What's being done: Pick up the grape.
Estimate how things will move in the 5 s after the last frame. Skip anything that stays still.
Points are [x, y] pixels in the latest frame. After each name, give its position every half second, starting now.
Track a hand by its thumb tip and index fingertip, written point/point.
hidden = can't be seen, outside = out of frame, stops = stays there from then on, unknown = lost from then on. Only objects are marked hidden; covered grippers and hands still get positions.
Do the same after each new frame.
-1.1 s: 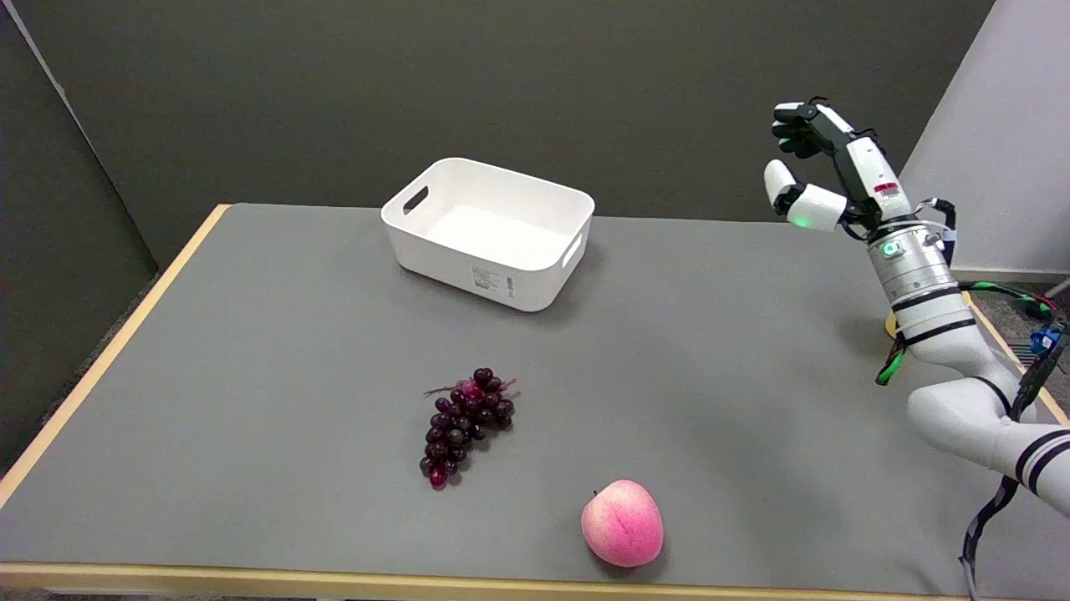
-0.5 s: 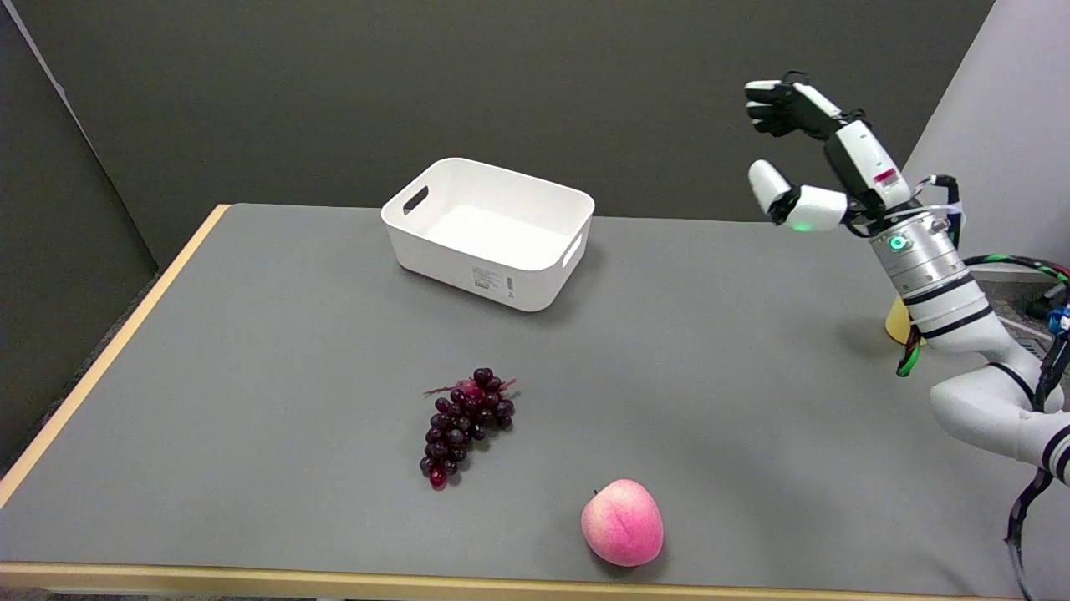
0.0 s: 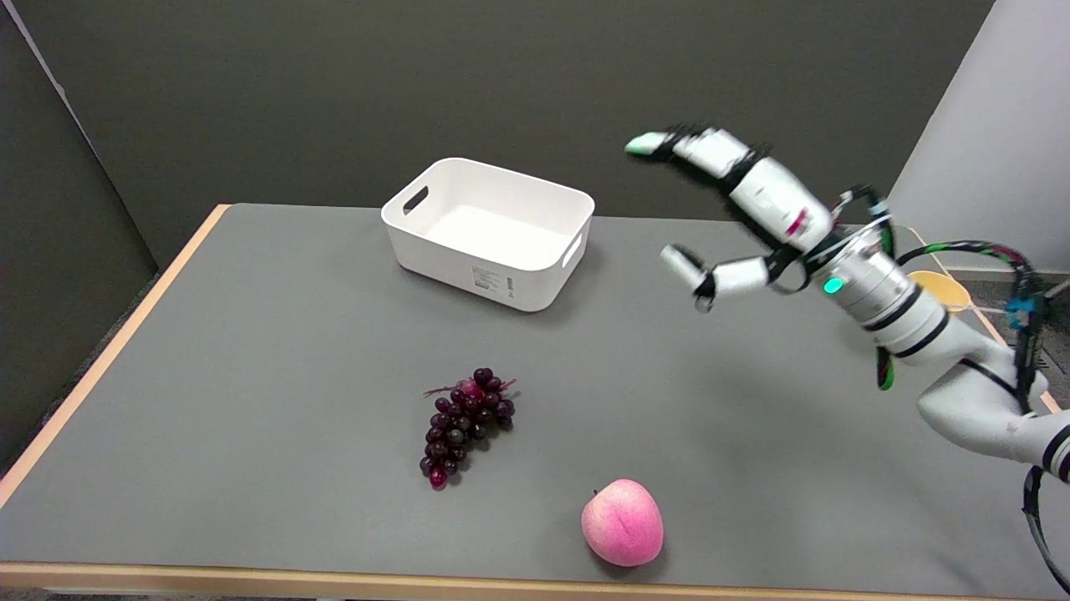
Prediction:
bunch of purple grapes: [466, 422] [466, 422] [466, 422] [468, 424] [469, 425] [480, 401] [497, 360] [519, 324] [528, 326] stops
five-fingered robot hand: [665, 252]/[629, 149] [570, 377]/[505, 282] [483, 444]/[405, 361] [479, 444]/[410, 384] [475, 444]/[416, 407] [482, 422]/[427, 397] [497, 385]/[443, 365] [494, 251]/[450, 229] [472, 139]/[432, 115] [465, 155]/[434, 99] [508, 229]/[483, 147]

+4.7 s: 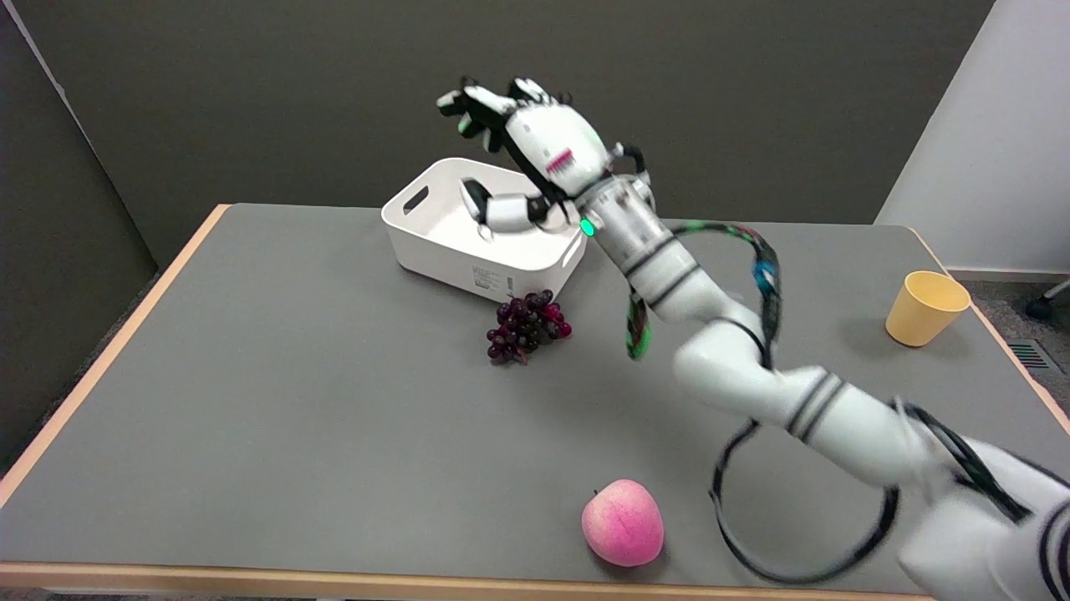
bunch of purple grapes: [528, 326] [528, 326] [528, 326] [528, 326] [525, 327] [522, 327] [520, 327] [520, 328] [520, 329] [519, 333] [520, 346]
five-fingered robot hand: [466, 185]/[441, 109] [535, 259]/[512, 172] [553, 322]/[532, 249] [549, 340]/[525, 272] [540, 351]/[512, 290] [522, 346]/[495, 284] [517, 346]/[493, 285] [515, 347]/[493, 286] [512, 352]/[493, 287] [507, 363]/[495, 291] [516, 367]/[510, 317]

